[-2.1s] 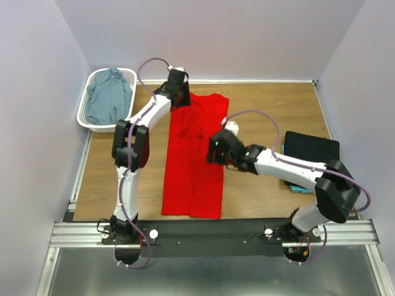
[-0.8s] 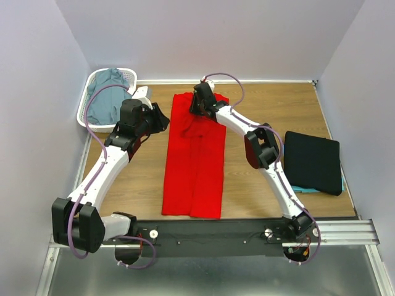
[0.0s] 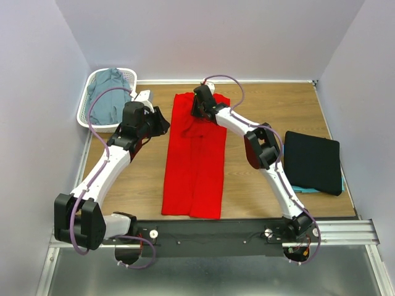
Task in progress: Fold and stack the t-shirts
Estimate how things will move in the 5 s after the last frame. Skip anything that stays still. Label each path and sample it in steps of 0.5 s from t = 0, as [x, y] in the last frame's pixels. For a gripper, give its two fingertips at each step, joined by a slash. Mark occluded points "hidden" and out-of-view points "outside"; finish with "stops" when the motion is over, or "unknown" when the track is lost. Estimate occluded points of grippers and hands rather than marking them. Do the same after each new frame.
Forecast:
red t-shirt: [196, 155] [195, 157] [196, 156] [198, 155] [200, 154] [203, 152] stops
robot's left gripper: [164, 124]/[170, 124] [163, 126]/[169, 126] [162, 127]/[168, 126] [163, 128]/[168, 128] [168, 134]/[173, 133] [178, 142]/[183, 142] [183, 146]/[186, 146] [189, 143]/[192, 143] [188, 141]/[191, 141] [187, 141]/[190, 140] [185, 143]/[187, 143]
robot's right gripper: [191, 112]/[196, 113] [187, 117]/[191, 117] [192, 113]/[192, 113] [216, 105]/[216, 105] [258, 126]/[258, 126] [276, 126]/[276, 126] [262, 117]/[272, 122] [222, 113]/[229, 115] [220, 119]/[224, 120] [219, 120]/[223, 121] [220, 119]/[220, 119]

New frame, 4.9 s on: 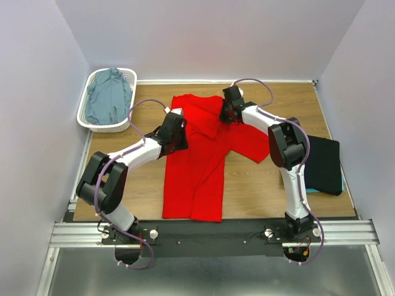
robot's left gripper: [185, 144]/[187, 144] [188, 132]/[190, 132] [188, 133]/[190, 132] [188, 132]/[191, 132] [190, 133]/[190, 133] [190, 131]/[190, 131] [191, 128]/[191, 128] [194, 130]/[194, 130] [196, 132]/[196, 132] [198, 133]/[198, 133] [194, 132]/[200, 132]
robot's right gripper: [220, 120]/[220, 120] [218, 108]/[218, 108] [218, 101]/[218, 101] [217, 97]/[217, 97] [216, 94]/[216, 94] [215, 92]/[215, 92] [216, 87]/[216, 87] [221, 89]/[221, 89] [224, 93]/[224, 93] [226, 96]/[226, 96] [221, 102]/[234, 105]

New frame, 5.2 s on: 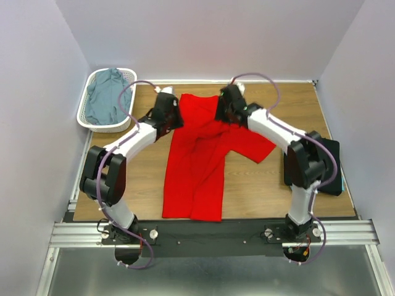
red t-shirt: [207, 152] [207, 152] [207, 152] [207, 152] [209, 158] stops
robot's left gripper: [179, 122]/[183, 121] [180, 116]/[182, 116] [187, 117]/[188, 116] [189, 120]/[190, 120] [190, 120]/[190, 120] [190, 120]/[190, 120] [191, 119]/[191, 119] [191, 119]/[191, 119] [190, 116]/[193, 115] [198, 96]/[200, 96] [221, 129]/[225, 130]
robot's right gripper: [216, 118]/[226, 119] [190, 172]/[197, 170] [188, 184]/[192, 183] [190, 188]/[190, 188] [194, 196]/[194, 196] [192, 200]/[195, 199] [193, 203]/[193, 203] [194, 206]/[194, 206] [197, 186]/[205, 185] [264, 132]/[271, 136] [268, 141]/[277, 146]

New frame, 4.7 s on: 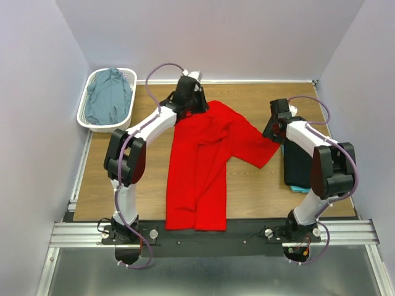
red t-shirt: [209, 160] [208, 160] [208, 160] [207, 159] [207, 159] [204, 161] [201, 162] [199, 163] stops
robot's left gripper: [206, 107]/[208, 107] [227, 137]/[232, 138] [246, 148]/[253, 151] [256, 157]/[263, 161] [258, 160]/[258, 160] [253, 132]/[253, 132] [225, 126]/[225, 126] [209, 131]/[209, 131] [197, 133]/[197, 133] [193, 134]/[193, 134] [190, 139]/[190, 139]
robot's right gripper: [266, 137]/[274, 140] [268, 142]/[278, 147] [271, 143]/[271, 143] [269, 142]/[269, 142] [269, 138]/[269, 138] [263, 104]/[263, 104] [225, 91]/[225, 91] [197, 98]/[197, 98] [190, 99]/[190, 99] [184, 99]/[184, 99] [180, 107]/[180, 107]

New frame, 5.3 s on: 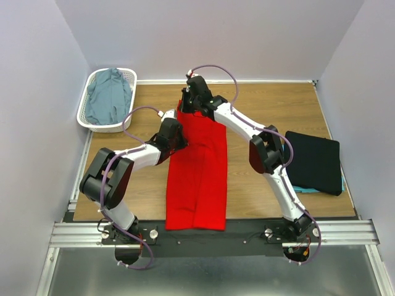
red t-shirt: [199, 165] [199, 165] [199, 165] [199, 165] [199, 165] [200, 161] [203, 153] [205, 147] stops
robot's left gripper: [187, 141]/[187, 141] [187, 140]/[187, 140] [181, 137]/[185, 136] [189, 122]/[189, 122] [200, 123]/[200, 123] [206, 122]/[206, 122] [206, 113]/[206, 113] [197, 102]/[201, 101] [190, 136]/[190, 136] [180, 183]/[182, 182] [180, 193]/[184, 192]
robot's right gripper: [179, 109]/[179, 109] [177, 109]/[177, 109] [178, 108]/[189, 108] [193, 147]/[203, 146] [188, 203]/[196, 200] [216, 162]/[225, 163] [222, 125]/[228, 126] [215, 112]/[225, 113] [216, 119]/[226, 120] [211, 176]/[220, 175] [216, 182]/[225, 181]

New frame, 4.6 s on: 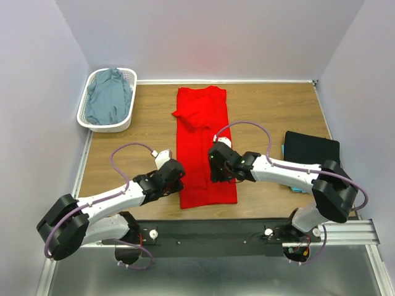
robot's left gripper: [180, 184]/[182, 184] [180, 193]/[184, 192] [179, 197]/[183, 196] [183, 199]/[183, 199] [184, 201]/[184, 201] [181, 201]/[181, 201] [180, 203]/[183, 203] [179, 189]/[183, 188] [179, 110]/[182, 108] [165, 114]/[169, 111] [170, 115]/[174, 112]
robot's right gripper: [212, 177]/[220, 176] [216, 182]/[225, 181] [220, 184]/[228, 183] [225, 191]/[234, 190] [230, 198]/[237, 197] [236, 198]/[236, 198] [235, 199]/[239, 199] [234, 197]/[241, 197] [223, 176]/[231, 176] [190, 130]/[197, 128] [185, 126]/[192, 123]

